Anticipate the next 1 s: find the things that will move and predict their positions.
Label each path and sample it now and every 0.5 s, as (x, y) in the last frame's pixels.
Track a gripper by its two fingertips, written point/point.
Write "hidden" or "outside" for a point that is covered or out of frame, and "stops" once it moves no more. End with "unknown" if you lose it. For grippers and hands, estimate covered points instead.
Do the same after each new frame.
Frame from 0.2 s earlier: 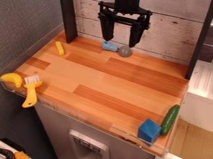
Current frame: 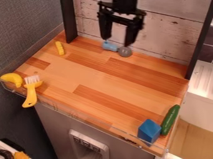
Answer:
black robot gripper: (105, 39)/(126, 46) (88, 19)/(97, 26) (69, 9)/(70, 16)

